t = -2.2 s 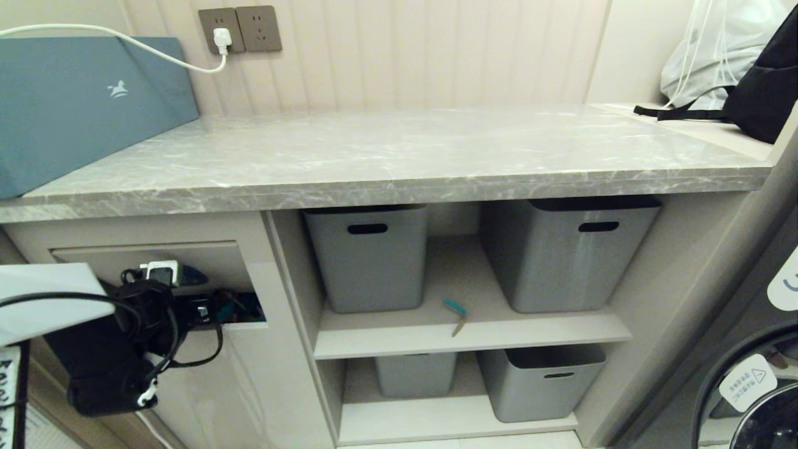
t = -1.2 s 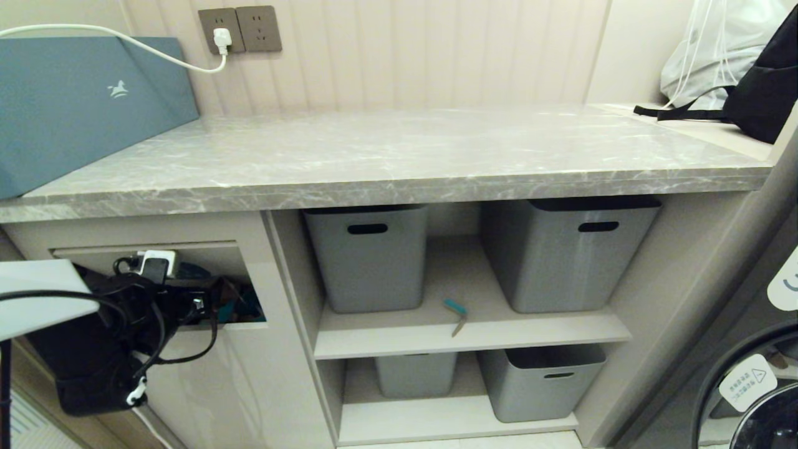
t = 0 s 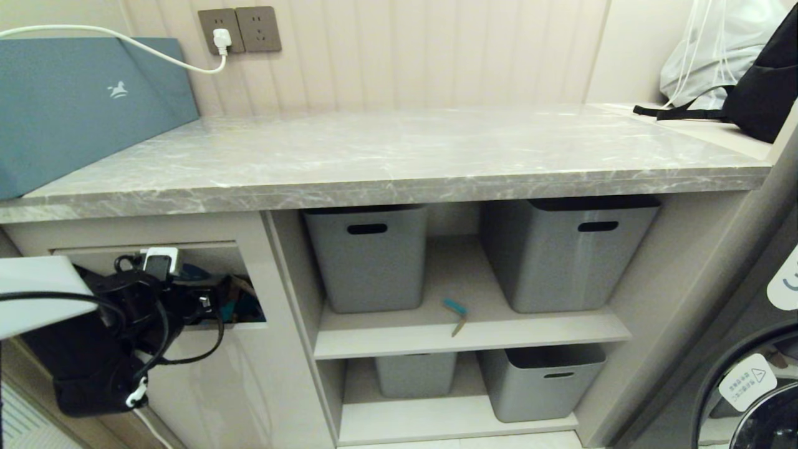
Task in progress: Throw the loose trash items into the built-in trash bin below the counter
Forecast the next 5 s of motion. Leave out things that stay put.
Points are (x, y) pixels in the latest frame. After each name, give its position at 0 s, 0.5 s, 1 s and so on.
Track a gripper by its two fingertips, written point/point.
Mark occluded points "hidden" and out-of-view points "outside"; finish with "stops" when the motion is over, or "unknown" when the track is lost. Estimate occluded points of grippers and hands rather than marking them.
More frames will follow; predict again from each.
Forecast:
cardboard scrap: (233, 296) (240, 299) (246, 302) (249, 303) (245, 302) (241, 301) (224, 302) (229, 309) (230, 304) stops
robot's left gripper: (184, 273)/(240, 276) (179, 281)/(236, 281) (220, 282)/(273, 285) (220, 281)/(274, 284) (180, 296)/(241, 296) (174, 289)/(236, 288) (165, 287)/(223, 280) (177, 314)/(228, 298) (179, 293)/(228, 276) (203, 288)/(235, 255) (213, 294)/(240, 257)

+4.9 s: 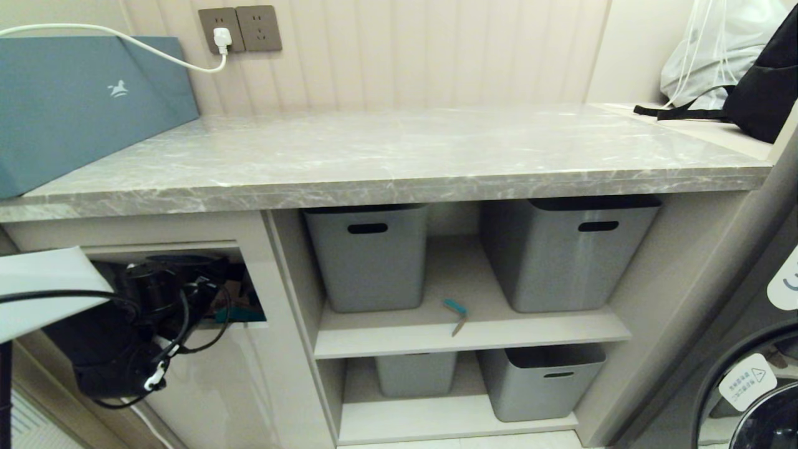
trash bin flap with blue sticker: (151, 253) (156, 266) (162, 283) stops
robot's left gripper: (213, 294)/(240, 257) (191, 306)/(239, 281) (167, 294)/(208, 288) (191, 295)/(193, 295) (251, 335)/(253, 337) (317, 306)/(318, 308) (356, 322)/(358, 324) (375, 322)/(376, 324) (370, 300)/(372, 302) (339, 277)/(341, 278) (237, 254)/(240, 255)

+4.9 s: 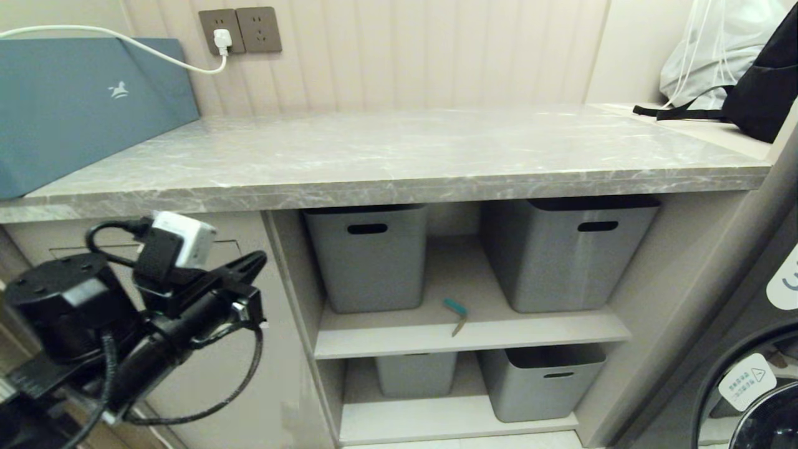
teal and brown cardboard strip: (458, 316) (458, 316) (458, 316) (458, 316) (458, 316) (456, 316) (427, 317) (372, 324) (325, 329) stops
trash bin flap with blue sticker: (162, 283) (162, 283) (162, 283) (162, 283) (162, 283) (160, 284) (119, 307) (55, 358) (0, 402) stops
robot's left gripper: (272, 254)/(275, 255) (131, 307)/(134, 308) outside outside stops

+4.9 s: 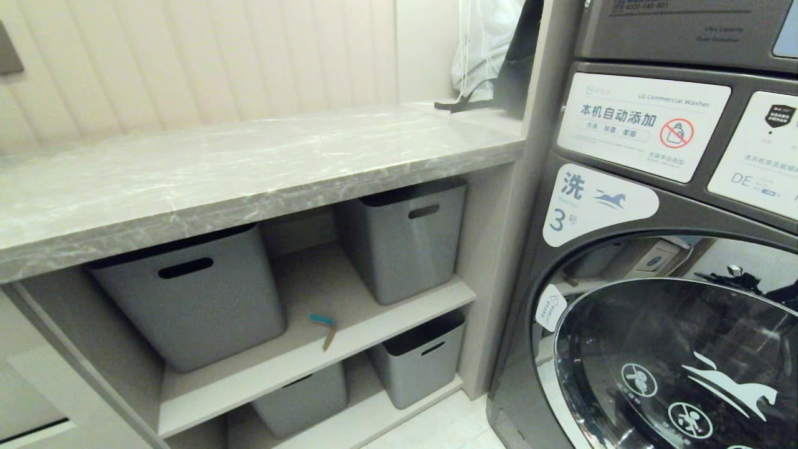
robot's left gripper: outside outside (212, 441)/(213, 444) (326, 352)/(328, 354) (347, 350)/(348, 352) (346, 350)/(361, 358) (332, 343)/(367, 361) (321, 343)/(364, 358) (317, 339)/(363, 351) stops

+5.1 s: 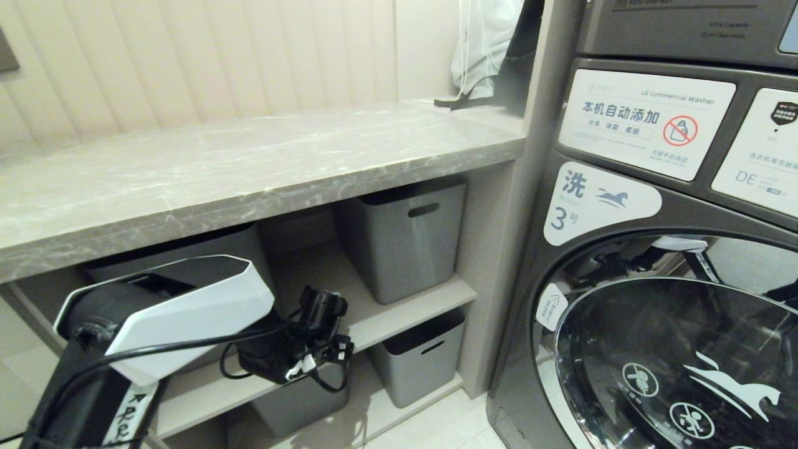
teal and brown cardboard strip: hidden hidden hidden hidden (292, 341) (236, 365) (156, 371) (81, 408) (56, 425) (34, 440) (34, 440)
robot's left gripper: (321, 337)/(361, 346) (339, 341)/(341, 341) (337, 342)/(338, 343) (321, 347)/(322, 348) (303, 357)/(305, 358) (236, 396)/(238, 397) (154, 404)/(157, 405) outside outside outside outside

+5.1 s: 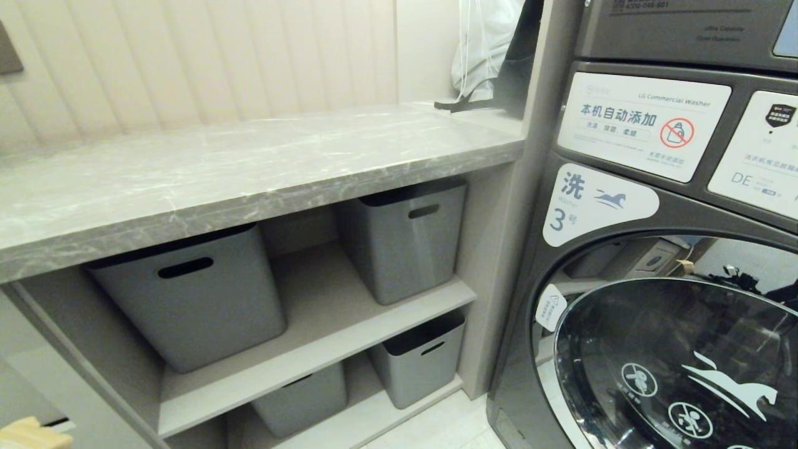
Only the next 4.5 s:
teal and brown cardboard strip: (34, 440) (34, 440) (34, 440) (33, 441) (31, 441) (30, 442) (38, 439) (65, 382) (110, 312) (152, 307)
trash bin flap with blue sticker: (0, 402) (14, 374) (126, 309) (209, 271) (220, 268) stops
robot's left gripper: outside outside outside outside outside outside outside (67, 427)/(70, 428) (121, 331)/(123, 331) (163, 325)/(166, 325)

